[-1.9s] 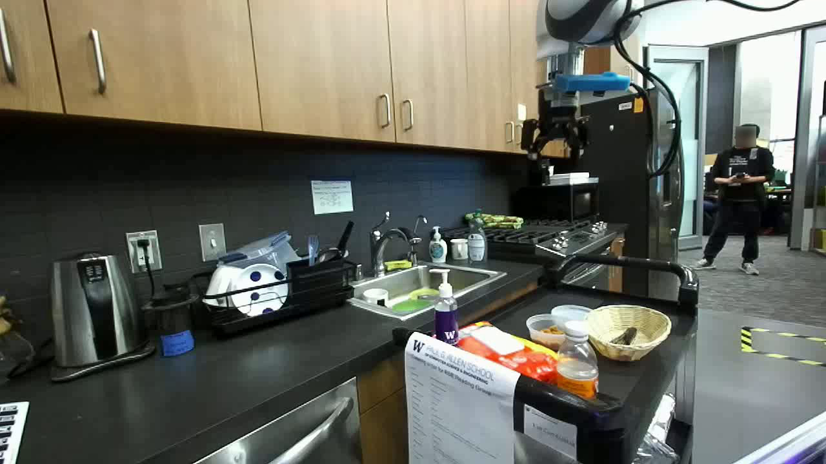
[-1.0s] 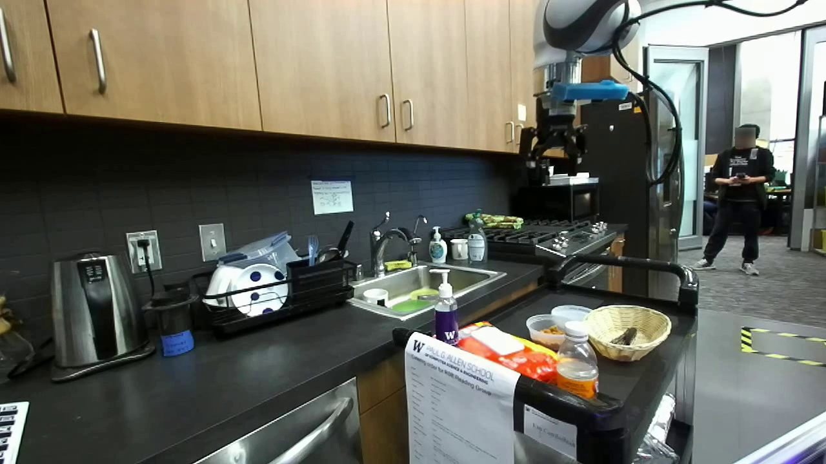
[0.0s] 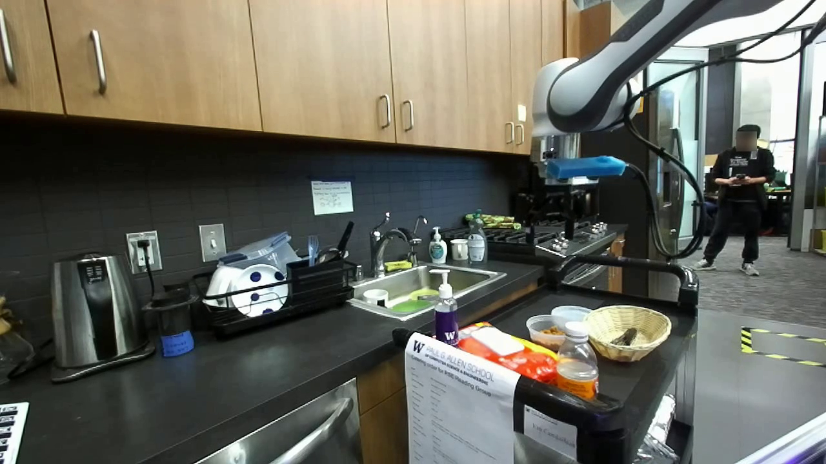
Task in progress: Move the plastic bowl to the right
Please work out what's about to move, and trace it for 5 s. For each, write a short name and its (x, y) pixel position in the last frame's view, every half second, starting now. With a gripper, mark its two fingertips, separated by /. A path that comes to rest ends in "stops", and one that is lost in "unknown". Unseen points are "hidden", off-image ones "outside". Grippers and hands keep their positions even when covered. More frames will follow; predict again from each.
gripper: (567, 240)/(531, 244) (558, 269)/(522, 274) (545, 292)/(509, 299) (544, 294)/(509, 300) (545, 294)/(510, 301) (552, 300)/(519, 307) (548, 320)/(516, 327) (543, 330)/(516, 336) (531, 334)/(523, 336) (527, 330)/(525, 330) (525, 318)/(524, 318)

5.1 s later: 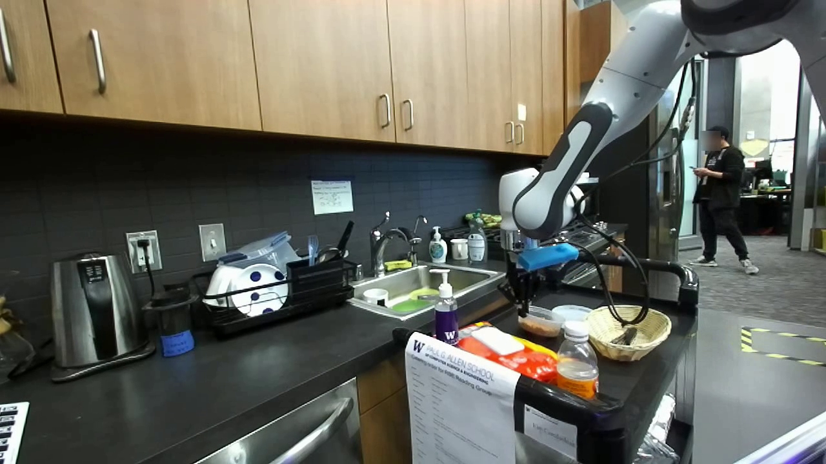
clear plastic bowl with orange food: (541, 321) (534, 315) (529, 309) (526, 295) (533, 289) (540, 285) (547, 282) (554, 280) (558, 288) stops
gripper: (524, 316)/(523, 316) (518, 309)/(517, 310) (514, 306)/(513, 307) (512, 292)/(510, 292) (518, 284)/(517, 284) (527, 283)/(526, 283) (533, 280)/(532, 280) (537, 277)/(536, 277) (541, 283)/(540, 284) (543, 292)/(542, 293) (538, 289)/(537, 290)

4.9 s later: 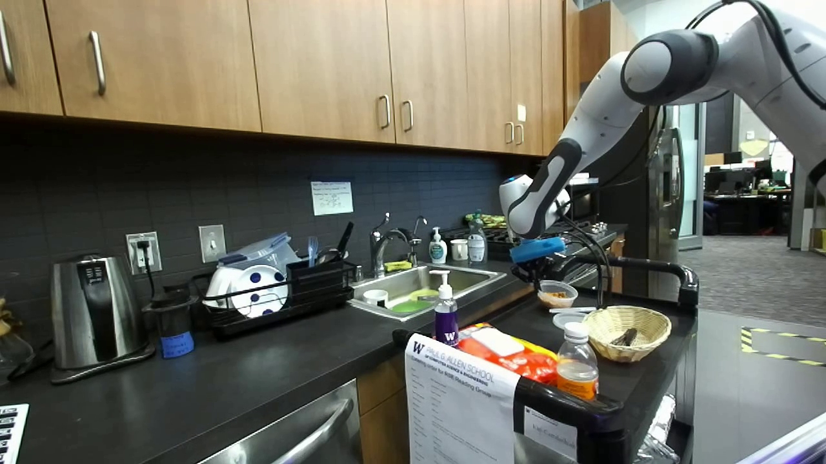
gripper: (539, 290)/(538, 290) (534, 287)/(533, 287) (533, 288)/(531, 288) (540, 287)/(523, 288) (529, 290)/(500, 295) (530, 307)/(501, 312) (542, 308)/(513, 311) (545, 301)/(515, 305) (550, 299)/(520, 303) stops

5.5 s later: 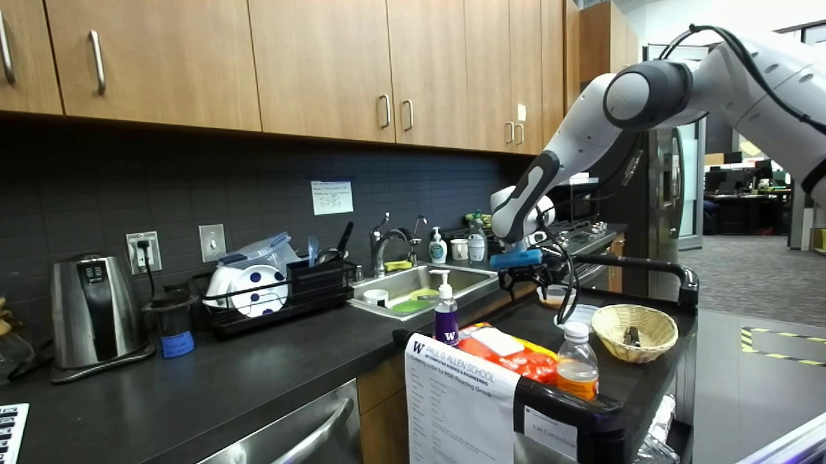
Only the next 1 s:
gripper: (545, 298)/(516, 300) (533, 288)/(503, 290) (530, 275)/(499, 279)

